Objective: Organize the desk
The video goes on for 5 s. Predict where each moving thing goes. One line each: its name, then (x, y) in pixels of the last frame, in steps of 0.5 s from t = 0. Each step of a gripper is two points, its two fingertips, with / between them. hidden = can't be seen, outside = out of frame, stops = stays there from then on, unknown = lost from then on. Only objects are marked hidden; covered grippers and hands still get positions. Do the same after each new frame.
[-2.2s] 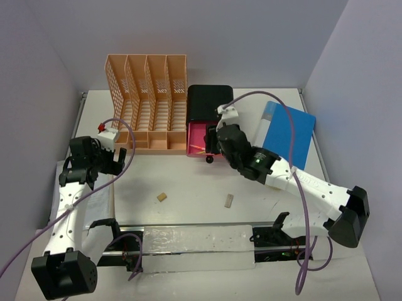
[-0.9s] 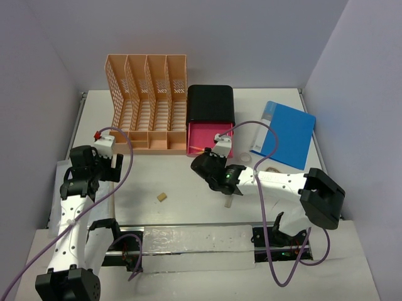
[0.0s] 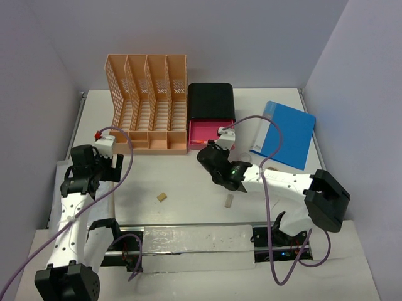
pink top drawer: (212, 132) (211, 117) (210, 108) stops
pink middle drawer: hidden hidden (210, 118) (210, 118) (210, 118) (210, 118) (210, 120) (210, 128) (211, 141) (211, 144) (210, 144)
robot's left gripper: (98, 166)/(119, 170) (99, 166)/(120, 170) (100, 165)/(121, 169) (101, 166)/(121, 169) (101, 166)/(121, 169) (102, 166)/(122, 169) (102, 166)/(122, 169) (102, 166)/(122, 169) (102, 165)/(122, 168) (103, 164)/(122, 168) (152, 162)/(164, 178)
robot's right gripper: (208, 151)/(214, 152) (207, 135)/(213, 136) (206, 126)/(212, 127) (202, 126)/(213, 128) (205, 134)/(214, 136) (206, 133)/(215, 134) (208, 131)/(214, 132) (207, 143)/(214, 144) (208, 159)/(215, 159) (206, 165)/(218, 165) (215, 168)/(227, 169)

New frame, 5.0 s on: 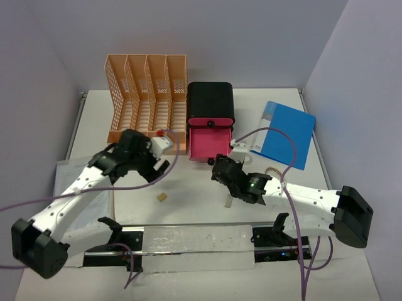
tan eraser: (161, 197) hidden hidden hidden hidden hidden hidden hidden (203, 149) stops
robot's left gripper: (150, 160)/(162, 175) (157, 181)/(165, 198) (159, 192)/(163, 201) (163, 195)/(163, 195) (189, 143)/(189, 143) (202, 145)/(202, 146) (197, 140)/(204, 153) (185, 129)/(195, 146) (124, 154)/(141, 166) (123, 163)/(140, 172) (123, 167)/(139, 175)
robot's right gripper: (214, 167)/(226, 169) (219, 169)/(231, 170) (221, 169)/(234, 170) (224, 170)/(237, 171) (230, 179)/(242, 181) (228, 188)/(239, 190) (226, 191)/(237, 192) (225, 199)/(236, 199) (227, 198)/(227, 198) (218, 140)/(220, 140) (221, 138)/(223, 138)

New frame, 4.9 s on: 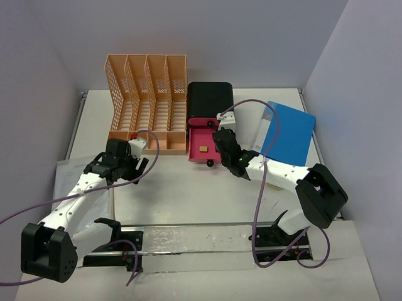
pink middle drawer: (210, 144) (210, 144) (210, 144) (210, 144) (210, 144) (211, 143) (211, 131) (210, 121) (210, 117) stops
robot's right gripper: (221, 137)/(224, 137) (214, 140)/(224, 139) (218, 147)/(227, 148) (203, 167)/(218, 168) (206, 162)/(212, 163) (208, 158)/(214, 159) (208, 146)/(214, 146) (207, 133)/(213, 134) (202, 130)/(214, 131) (203, 138)/(216, 141) (204, 140)/(214, 149)

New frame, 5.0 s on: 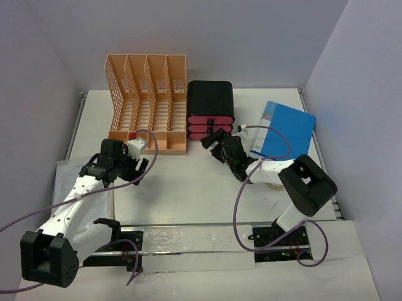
pink bottom drawer: (209, 125) (209, 125) (209, 125) (209, 124) (209, 125) (210, 127) (211, 136) (212, 143) (212, 147) stops
robot's right gripper: (203, 139)/(213, 148) (214, 144)/(216, 154) (213, 136)/(214, 145) (211, 135)/(212, 144) (211, 135)/(210, 140) (211, 138)/(211, 143) (214, 149)/(214, 153) (213, 156)/(213, 160) (213, 160)/(213, 168) (212, 168)/(213, 177) (202, 169)/(212, 175)

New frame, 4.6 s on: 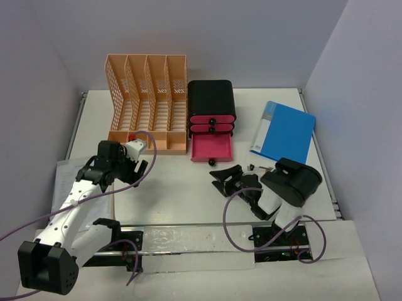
small clear tape roll: hidden hidden (244, 178) (244, 178) (244, 178) hidden hidden (216, 146) stops
robot's right gripper: (210, 172)/(212, 181) (211, 165)/(222, 170) (241, 175)/(253, 178) (236, 171)/(247, 172) (237, 176)/(239, 177) (230, 140)/(230, 140) (211, 142)/(211, 142) (208, 142)/(218, 143) (234, 150)/(247, 154) (260, 166)/(271, 175) (259, 166)/(269, 174)

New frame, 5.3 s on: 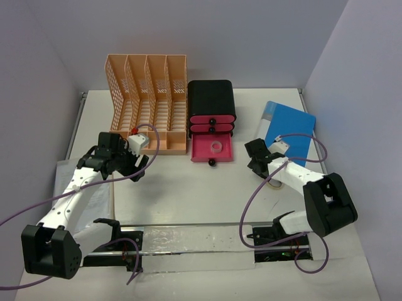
large beige tape roll: (274, 179) (263, 173) (236, 158) hidden hidden hidden hidden hidden hidden (219, 145) (219, 145)
robot's left gripper: (130, 164)/(144, 174) (130, 164)/(144, 174) (129, 164)/(143, 174) (129, 164)/(143, 174) (129, 165)/(143, 174) (129, 165)/(143, 174) (128, 165)/(143, 174) (128, 165)/(143, 174) (128, 164)/(142, 174) (127, 165)/(141, 175) (118, 165)/(135, 176)
robot's right gripper: (257, 167)/(267, 174) (259, 169)/(259, 169) (227, 146)/(227, 146) (196, 148)/(196, 148) (200, 148)/(200, 148) (205, 148)/(205, 148) (202, 151)/(207, 148) (206, 150)/(212, 147) (212, 148)/(218, 145) (208, 135)/(216, 133) (221, 170)/(227, 172)

